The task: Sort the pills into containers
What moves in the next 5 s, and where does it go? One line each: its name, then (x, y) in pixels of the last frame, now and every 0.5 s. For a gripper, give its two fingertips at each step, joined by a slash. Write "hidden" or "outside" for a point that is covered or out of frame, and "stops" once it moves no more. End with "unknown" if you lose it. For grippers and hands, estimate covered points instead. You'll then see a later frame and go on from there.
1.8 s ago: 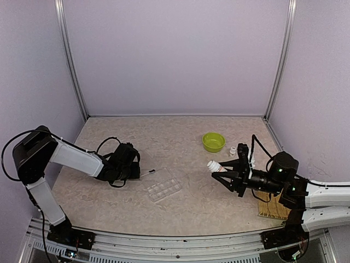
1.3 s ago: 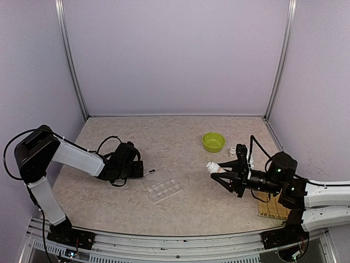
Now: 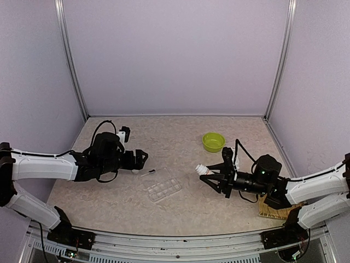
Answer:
white pill bottle with orange label: (205, 172) (196, 178) (190, 179) (186, 180) (185, 183) stops
robot's left gripper: (128, 154)/(147, 156) (130, 159)/(148, 162) stops
robot's right gripper: (201, 177)/(203, 170) (193, 183)/(196, 177) (186, 183)/(189, 178) (183, 185)/(186, 180) (182, 189)/(185, 184) (181, 190)/(184, 185) (181, 192)/(185, 188) (182, 192)/(185, 187) stops

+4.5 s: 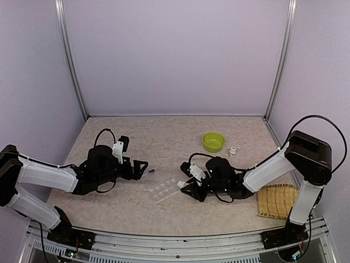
white pill bottle with orange label: (184, 186) (185, 185) (186, 186) (188, 186) (191, 187) stops
clear plastic pill organizer: (161, 185) (162, 184) (163, 183) (165, 185) (167, 186) (170, 187) (171, 189) (169, 191) stops
robot's right gripper: (182, 191)/(185, 185) (182, 190)/(186, 185) (184, 191)/(187, 185) (187, 191)/(190, 186) (190, 193)/(193, 187) (192, 194)/(196, 188) (194, 195)/(197, 190) (192, 193)/(196, 187) stops

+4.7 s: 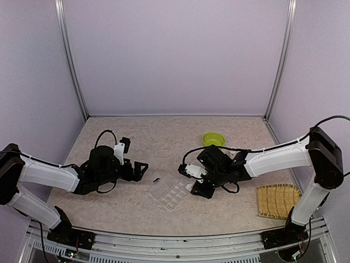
white pill bottle with orange label: (193, 188) (194, 188) (193, 187) (192, 187) (192, 187) (193, 187) (195, 184) (205, 169) (237, 150) (252, 143) (243, 146)
robot's right gripper: (192, 193)/(195, 187) (193, 193)/(196, 187) (192, 193)/(195, 187) (192, 193)/(195, 187) (191, 192)/(194, 186) (191, 192)/(194, 186) (193, 189)/(196, 183) (197, 179)/(201, 172) (239, 150)/(240, 140) (242, 150)/(244, 140) (238, 152)/(240, 143)

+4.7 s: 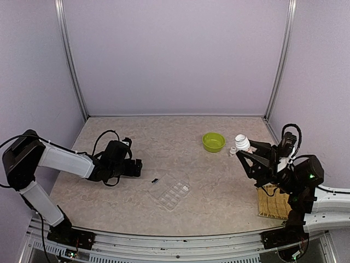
white pill bottle with orange label: (244, 146) (241, 147) (239, 148) (238, 148) (235, 150) (222, 158) (212, 164) (207, 165) (203, 165) stops
white bottle cap: hidden hidden hidden hidden hidden hidden hidden (173, 158) (186, 154) (192, 155) (195, 156)
robot's left gripper: (122, 163)/(141, 165) (127, 167)/(141, 170) (129, 169)/(140, 171) (132, 168)/(140, 170) (133, 169)/(139, 170) (134, 168)/(140, 169) (150, 158)/(155, 159) (171, 156)/(173, 159) (185, 152)/(187, 155) (192, 154)/(193, 157) (194, 154)/(195, 157)
robot's right gripper: (239, 152)/(240, 142) (237, 153)/(239, 144) (234, 154)/(236, 145) (233, 154)/(236, 145) (233, 155)/(235, 146) (225, 158)/(228, 150) (205, 173)/(207, 165) (203, 171)/(205, 163) (199, 173)/(200, 164) (197, 172)/(199, 163) (196, 171)/(198, 162)

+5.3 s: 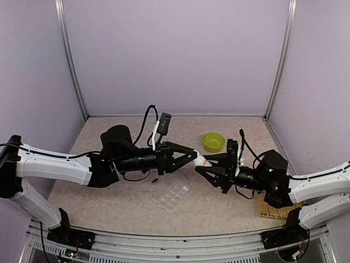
white pill bottle with orange label: (202, 161) (202, 161) (202, 161) (203, 161) (205, 157) (208, 153) (210, 150) (202, 154) (195, 158) (189, 161) (191, 159)
white bottle cap: (196, 155) (196, 155) (196, 156) (197, 156) (200, 152) (203, 147) (205, 145) (196, 149) (189, 153) (182, 157) (184, 154)
robot's left gripper: (194, 152)/(196, 155) (195, 153)/(198, 153) (194, 154)/(197, 153) (195, 153)/(199, 153) (194, 151)/(199, 152) (194, 151)/(199, 152) (188, 156)/(196, 159) (185, 147)/(191, 153) (187, 149)/(193, 155) stops
robot's right gripper: (196, 168)/(198, 160) (197, 166)/(200, 158) (195, 167)/(200, 159) (195, 166)/(200, 158) (199, 162)/(204, 154) (201, 160)/(206, 152) (206, 154)/(211, 147) (195, 161)/(200, 153) (189, 163)/(194, 155) (183, 167)/(187, 160) (175, 172)/(180, 164)

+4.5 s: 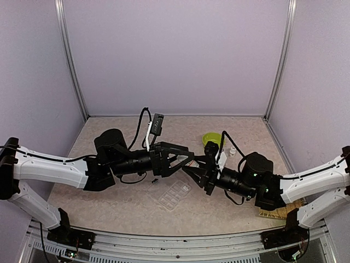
white bottle cap: (182, 157) (184, 155) (186, 152) (185, 152) (177, 159) (182, 155) (187, 152) (180, 158) (187, 155) (189, 156) (187, 159)
robot's left gripper: (188, 150)/(194, 156) (188, 151)/(194, 157) (187, 148)/(193, 154) (186, 150)/(192, 155) (186, 150)/(192, 156) (185, 148)/(191, 155) (185, 147)/(190, 153) (184, 147)/(190, 153) (181, 152)/(190, 154) (183, 154)/(190, 155) (186, 154)/(190, 155)
robot's right gripper: (183, 167)/(188, 159) (175, 172)/(179, 164) (188, 160)/(193, 152) (183, 165)/(188, 157) (178, 170)/(183, 162) (178, 171)/(182, 163) (188, 162)/(193, 155) (181, 167)/(186, 160) (188, 165)/(193, 157) (188, 166)/(193, 158) (188, 168)/(193, 160)

